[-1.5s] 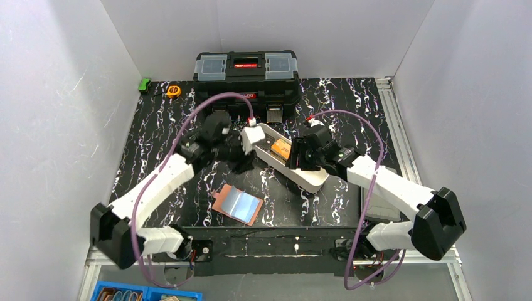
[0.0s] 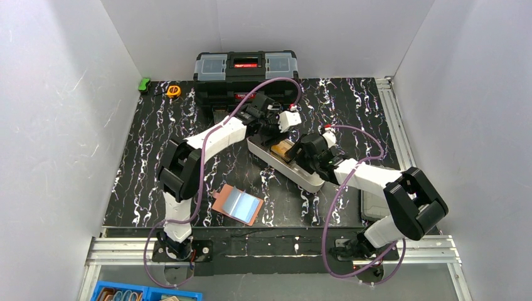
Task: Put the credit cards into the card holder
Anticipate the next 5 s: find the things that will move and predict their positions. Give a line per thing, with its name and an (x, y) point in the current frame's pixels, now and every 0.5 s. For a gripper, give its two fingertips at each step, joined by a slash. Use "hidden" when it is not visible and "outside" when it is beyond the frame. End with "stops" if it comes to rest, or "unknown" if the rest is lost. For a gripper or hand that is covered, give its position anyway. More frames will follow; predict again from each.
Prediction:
left gripper: (266, 146)/(275, 143) (267, 146)/(276, 144) (267, 147)/(276, 144) (268, 147)/(277, 145) (269, 148)/(278, 146) (270, 148)/(279, 146) (271, 148)/(280, 146) (266, 149)/(275, 147) (260, 150)/(268, 149) stops

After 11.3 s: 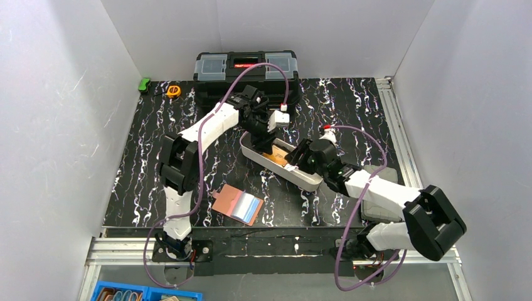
left gripper: (259, 150)/(269, 152) (262, 153)/(273, 155) (258, 152)/(269, 154) (253, 149)/(262, 151) (249, 146)/(258, 148) (246, 142)/(255, 145) (241, 137)/(248, 140) (240, 136)/(248, 139) (242, 138)/(250, 139) (250, 142)/(259, 144) (260, 147)/(268, 147)
right gripper: (288, 164)/(286, 156) (288, 167)/(284, 160) (291, 168)/(286, 160) (294, 168)/(289, 160) (290, 164)/(286, 157) (281, 158)/(278, 151) (281, 156)/(278, 149) (280, 153)/(277, 146) (289, 161)/(285, 152) stops

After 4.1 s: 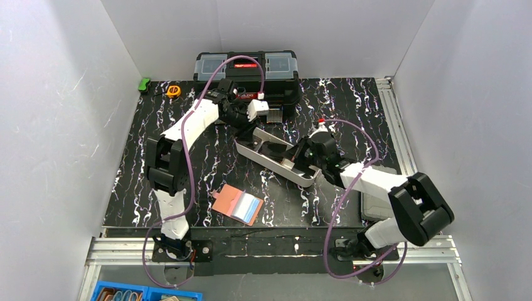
black credit card: (274, 150) (275, 151) (275, 151) (279, 150) (282, 142) (279, 146) (276, 147) (274, 148) (273, 150) (271, 158) (270, 184)
left gripper: (242, 138)/(250, 140) (253, 143)/(262, 145) (262, 148)/(269, 148) (266, 149)/(274, 147) (269, 138)/(275, 138) (265, 142)/(271, 142) (260, 141)/(267, 142) (258, 141)/(265, 144) (256, 143)/(263, 146) (249, 150)/(257, 152) (226, 170)/(236, 171)
right gripper: (292, 163)/(287, 154) (293, 165)/(286, 155) (293, 162)/(285, 153) (294, 160)/(288, 150) (297, 159)/(290, 149) (300, 160)/(292, 150) (300, 167)/(290, 155) (294, 165)/(285, 154) (285, 158)/(281, 151) (279, 161)/(277, 155) (278, 184)/(275, 179)

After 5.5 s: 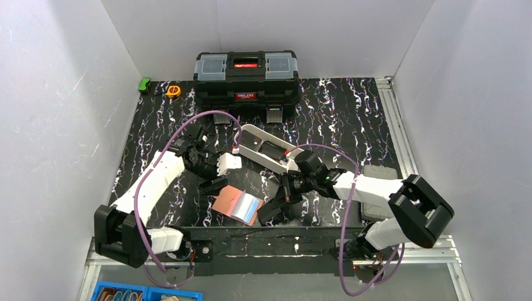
black credit card: (269, 212) (264, 209) (260, 204) (253, 197) (246, 192) (241, 190) (247, 190) (266, 210) (266, 210) stops
left gripper: (202, 190)/(215, 191) (202, 190)/(215, 191) (202, 190)/(215, 190) (203, 191)/(216, 192) (205, 193)/(218, 194) (209, 195)/(221, 197) (211, 203)/(223, 205) stops
right gripper: (277, 208)/(274, 204) (273, 205)/(269, 201) (269, 200)/(265, 195) (262, 193)/(259, 188) (254, 187)/(251, 183) (249, 185)/(246, 180) (253, 185)/(250, 181) (274, 205)/(271, 201) (275, 206)/(272, 202) stops

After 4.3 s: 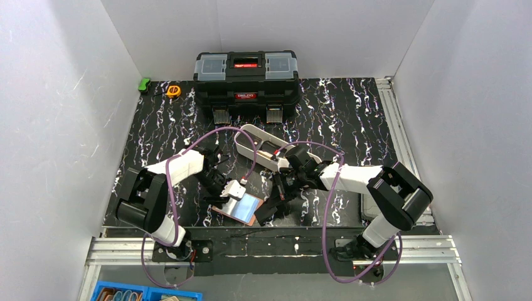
black credit card: (265, 212) (266, 214) (264, 214) (265, 215) (264, 214) (266, 215) (264, 214) (262, 211) (262, 210) (259, 207) (255, 203)
right gripper: (274, 207)/(271, 203) (275, 209)/(272, 205) (274, 209)/(270, 205) (275, 210)/(272, 205) (274, 209)/(270, 205) (276, 210)/(273, 206) (273, 209)/(270, 205) (272, 206)/(268, 202) (272, 205)/(268, 201) (269, 202)/(266, 198) (265, 198)/(262, 193)

